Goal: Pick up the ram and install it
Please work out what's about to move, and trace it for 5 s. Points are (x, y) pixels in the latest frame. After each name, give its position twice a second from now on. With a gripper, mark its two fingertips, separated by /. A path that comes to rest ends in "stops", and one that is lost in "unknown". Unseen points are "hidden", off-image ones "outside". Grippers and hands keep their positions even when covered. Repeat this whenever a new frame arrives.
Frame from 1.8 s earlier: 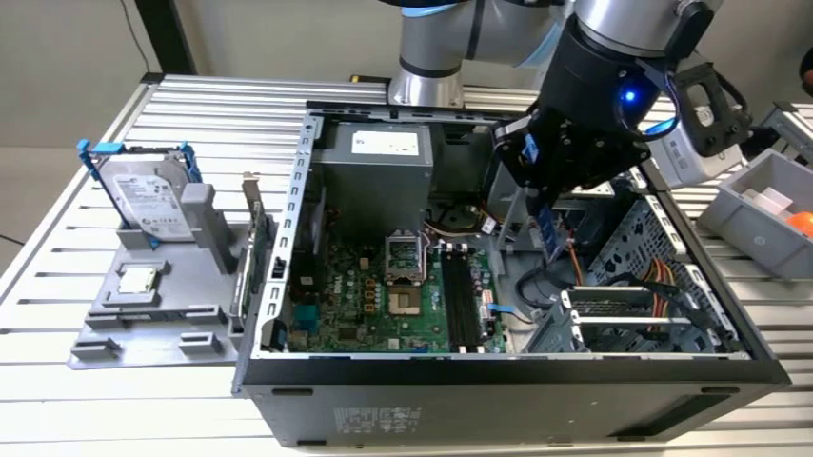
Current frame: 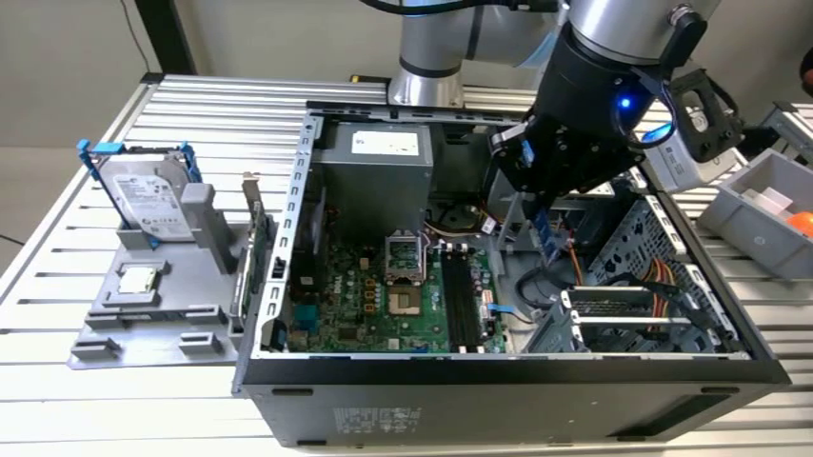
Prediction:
blue RAM stick: (531, 206) (529, 210) (526, 214) (524, 218) (520, 225) (518, 230) (516, 233) (515, 236) stops
gripper: (532, 213)/(532, 213) (530, 216)/(530, 216) (528, 219)/(528, 219) (526, 224)/(526, 224) (522, 230)/(522, 230) (520, 234)/(520, 234) (518, 238)/(518, 238) (516, 240)/(516, 240) (514, 242)/(514, 242) stops

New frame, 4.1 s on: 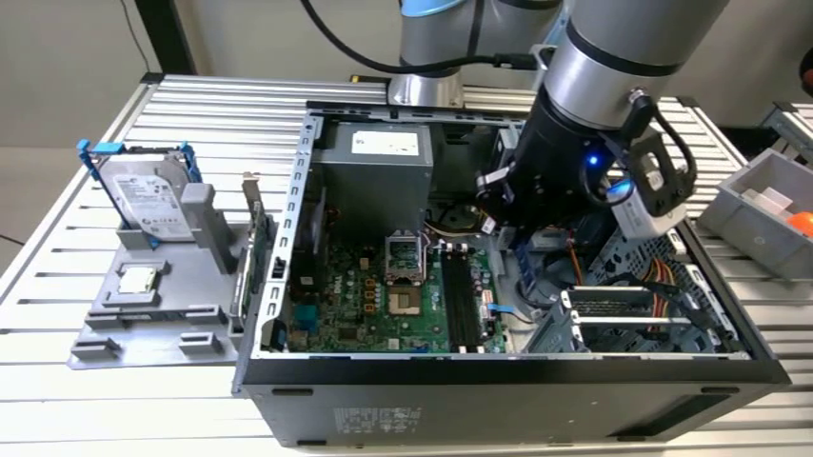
blue RAM stick: (513, 237) (512, 238) (511, 240) (509, 242) (508, 244) (507, 246) (506, 247) stops
gripper: (513, 243)/(513, 243) (511, 244)/(511, 244) (509, 246)/(509, 246) (507, 249)/(507, 249) (505, 253)/(505, 253) (504, 254)/(504, 254) stops

